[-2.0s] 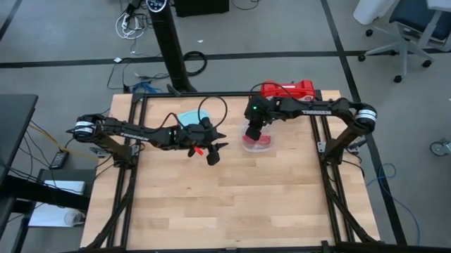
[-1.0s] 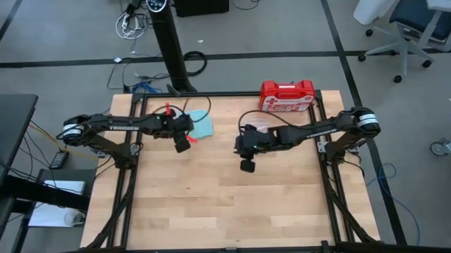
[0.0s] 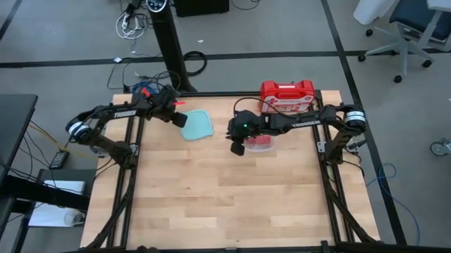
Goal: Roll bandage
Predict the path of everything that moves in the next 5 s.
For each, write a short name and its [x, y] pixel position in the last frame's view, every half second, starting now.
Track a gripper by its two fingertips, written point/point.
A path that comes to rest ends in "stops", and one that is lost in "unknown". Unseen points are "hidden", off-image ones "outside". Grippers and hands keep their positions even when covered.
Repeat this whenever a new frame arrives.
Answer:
teal plastic lid: [195, 124] [197, 124] [201, 126] [204, 128] [205, 128] [205, 135] [204, 149] [203, 155] stops
robot's left gripper: [176, 118]/[181, 120] [180, 117]/[185, 118] [185, 117]/[190, 118] [189, 116]/[193, 118] [191, 111]/[195, 113] [196, 127]/[199, 131] [196, 149]/[197, 153] [191, 138]/[194, 143] [179, 135]/[183, 140] [183, 136]/[186, 141] [183, 134]/[186, 138]
robot's right gripper: [226, 139]/[227, 135] [226, 131]/[227, 128] [227, 131]/[227, 128] [227, 131]/[228, 128] [227, 132]/[228, 128] [228, 132]/[228, 128] [229, 133]/[230, 130] [233, 151]/[232, 147] [228, 171]/[227, 167] [222, 167]/[222, 163] [223, 162]/[222, 156]

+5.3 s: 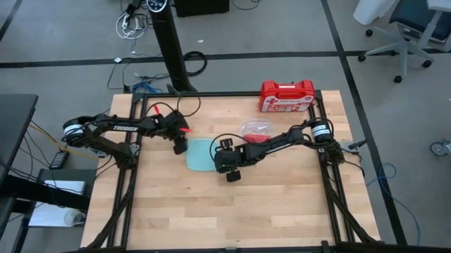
teal plastic lid: [203, 155] [204, 158] [205, 161] [208, 161] [211, 162] [215, 166] [223, 167] stops
robot's left gripper: [185, 136]/[187, 141] [190, 142]/[189, 149] [193, 145]/[190, 150] [196, 146]/[194, 151] [200, 147]/[198, 150] [202, 150]/[201, 152] [207, 153]/[206, 155] [202, 153]/[201, 156] [205, 155]/[205, 158] stops
robot's right gripper: [223, 163]/[221, 157] [222, 164]/[221, 158] [223, 170]/[222, 163] [226, 167]/[225, 161] [228, 169]/[227, 163] [229, 169]/[228, 163] [226, 164]/[225, 158] [236, 171]/[235, 164] [243, 180]/[243, 173] stops

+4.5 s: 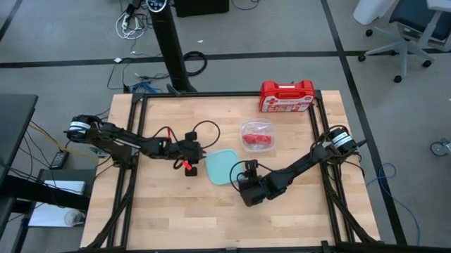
teal plastic lid: [223, 167] [222, 165] [221, 163] [221, 159] [223, 158] [227, 150] [227, 159] [226, 164] [227, 163] [226, 162] [226, 159]
robot's left gripper: [206, 153]/[206, 157] [206, 156]/[206, 160] [206, 156]/[206, 160] [206, 157]/[205, 161] [209, 147]/[210, 151] [218, 141]/[218, 145] [210, 143]/[210, 147] [211, 156]/[209, 164] [210, 156]/[208, 165] [210, 160]/[208, 168] [208, 161]/[206, 170]
robot's right gripper: [243, 181]/[243, 174] [242, 178]/[240, 172] [242, 176]/[240, 172] [237, 168]/[237, 168] [238, 165]/[238, 165] [242, 147]/[242, 147] [244, 149]/[244, 149] [240, 168]/[240, 168] [228, 188]/[227, 182] [227, 186]/[225, 179] [228, 176]/[228, 175]

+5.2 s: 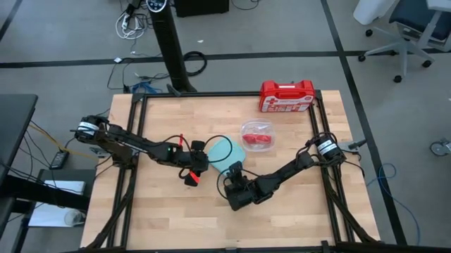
teal plastic lid: [226, 157] [227, 154] [226, 153] [225, 151] [229, 148] [236, 144] [244, 140] [252, 136] [261, 131] [255, 139] [247, 149]
clear plastic container: [257, 136] [258, 135] [258, 135] [258, 135] [259, 134] [260, 134] [260, 134] [260, 134] [260, 135] [257, 140] [247, 150]
robot's left gripper: [208, 161]/[206, 170] [213, 161]/[211, 170] [215, 155]/[214, 162] [216, 155]/[216, 156] [223, 146]/[223, 148] [229, 142]/[229, 143] [233, 145]/[233, 146] [232, 129]/[232, 135] [231, 130]/[232, 139] [232, 132]/[233, 140] [229, 134]/[230, 142]
robot's right gripper: [228, 172]/[228, 172] [228, 169]/[228, 169] [225, 168]/[225, 168] [231, 168]/[232, 165] [248, 160]/[248, 156] [258, 152]/[260, 146] [254, 147]/[256, 142] [267, 134]/[267, 133] [275, 132]/[275, 131] [267, 144]/[267, 142] [259, 148]/[259, 147]

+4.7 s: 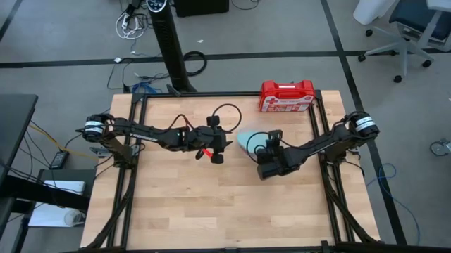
teal plastic lid: [254, 142] [242, 154] [239, 155] [240, 151] [240, 151] [238, 153] [235, 157] [234, 160] [234, 151] [235, 146] [238, 146]
clear plastic container: [255, 144] [241, 155] [237, 158] [238, 156] [239, 156] [240, 156] [237, 159] [236, 162] [236, 153] [237, 148] [239, 148]
robot's left gripper: [232, 133]/[232, 141] [226, 136]/[226, 144] [222, 143]/[222, 151] [221, 147]/[220, 155] [221, 144]/[220, 153] [224, 151]/[223, 159] [226, 151]/[224, 159] [225, 151]/[224, 159] [224, 149]/[222, 157] [225, 152]/[222, 160] [226, 147]/[225, 155]
robot's right gripper: [267, 141]/[267, 141] [254, 153]/[254, 153] [251, 152]/[251, 152] [254, 145]/[254, 145] [247, 144]/[247, 144] [250, 149]/[250, 148] [250, 159]/[248, 154] [250, 161]/[247, 157] [250, 155]/[247, 151] [250, 148]/[248, 143] [249, 151]/[246, 146]

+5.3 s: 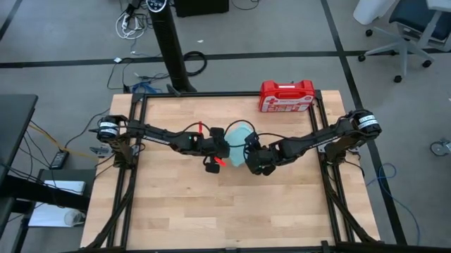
teal plastic lid: [240, 145] [245, 146] [248, 150] [249, 155] [248, 156] [247, 156] [243, 154] stops
clear plastic container: [240, 148] [246, 149] [247, 152] [248, 156] [248, 158] [246, 157] [243, 155] stops
robot's left gripper: [227, 146]/[226, 154] [231, 145]/[230, 153] [231, 145]/[230, 153] [231, 144]/[230, 152] [232, 144]/[231, 151] [235, 148]/[234, 156] [234, 149]/[232, 157] [233, 148]/[232, 156] [234, 154]/[232, 162] stops
robot's right gripper: [250, 155]/[247, 150] [251, 156]/[248, 151] [252, 163]/[250, 157] [253, 170]/[250, 164] [254, 176]/[251, 169] [249, 172]/[247, 165] [243, 170]/[241, 163] [241, 170]/[239, 162] [241, 167]/[240, 159] [239, 164]/[238, 157] [240, 170]/[238, 160]

